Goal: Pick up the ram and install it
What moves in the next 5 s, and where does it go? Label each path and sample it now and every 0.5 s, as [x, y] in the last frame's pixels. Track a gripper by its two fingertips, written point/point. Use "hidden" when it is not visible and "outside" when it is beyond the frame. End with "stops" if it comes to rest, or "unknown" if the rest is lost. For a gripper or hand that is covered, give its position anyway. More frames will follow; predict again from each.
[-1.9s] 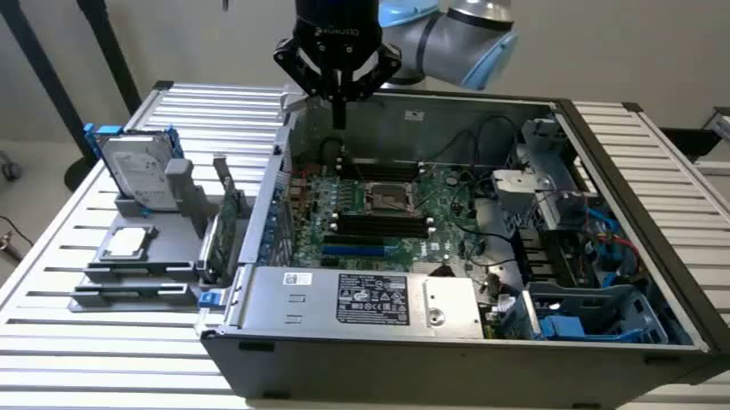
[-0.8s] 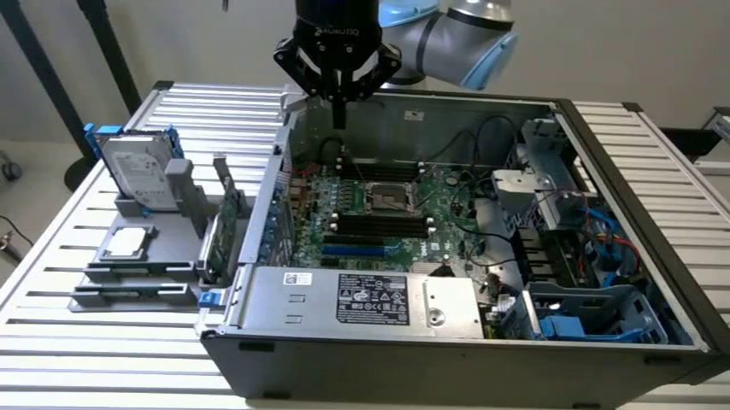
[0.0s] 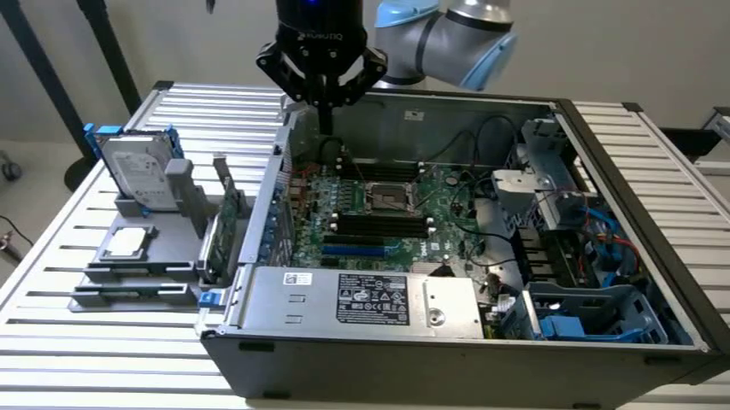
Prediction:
gripper: [328, 129]/[327, 129] [307, 132]/[307, 132] [286, 135]/[286, 135] [265, 136]/[265, 136] [244, 138]/[243, 138] [222, 140]/[222, 140] [200, 141]/[200, 141] [181, 143]/[180, 143] [170, 145]/[169, 145] [164, 148]/[163, 148] [157, 149]/[157, 149]

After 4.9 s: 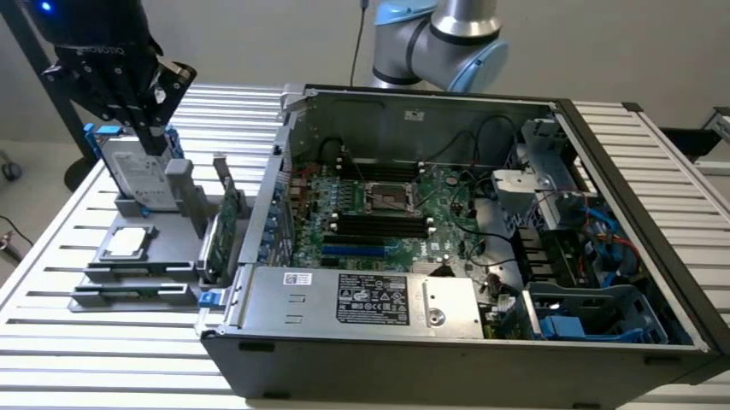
gripper: [159, 149]/[159, 149] [149, 151]/[148, 151] [138, 154]/[137, 153] [128, 156]/[127, 156] [118, 158]/[117, 158] [107, 161]/[106, 161] [98, 163]/[97, 163] [92, 165]/[92, 165] [88, 166]/[88, 166] stops

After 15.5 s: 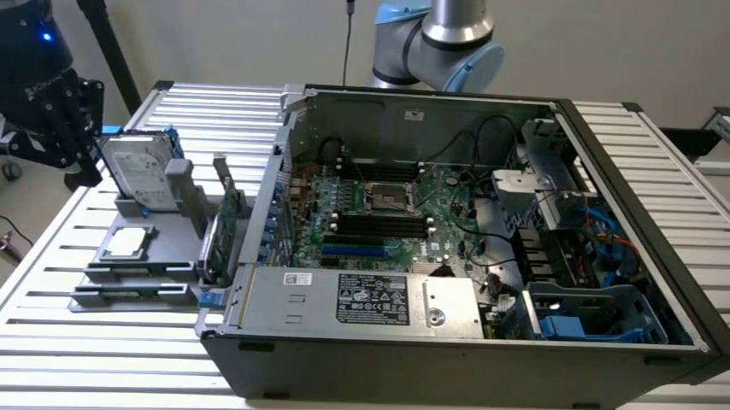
gripper: [91, 182]/[91, 182] [89, 182]/[89, 182] [78, 182]/[78, 182] [64, 184]/[63, 184] [57, 188]/[57, 189] [58, 194]/[57, 194] [65, 196]/[65, 197] stops

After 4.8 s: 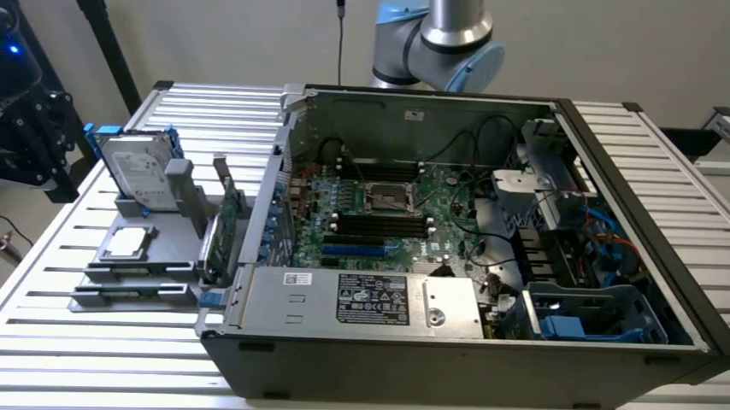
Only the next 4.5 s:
gripper: [68, 198]/[67, 198] [69, 197]/[67, 199] [74, 191]/[60, 208] [75, 201]/[58, 222] [79, 213]/[62, 235] [90, 222]/[74, 244] [97, 229]/[82, 252] [103, 236]/[89, 259] [107, 241]/[93, 264] [111, 246]/[98, 269]

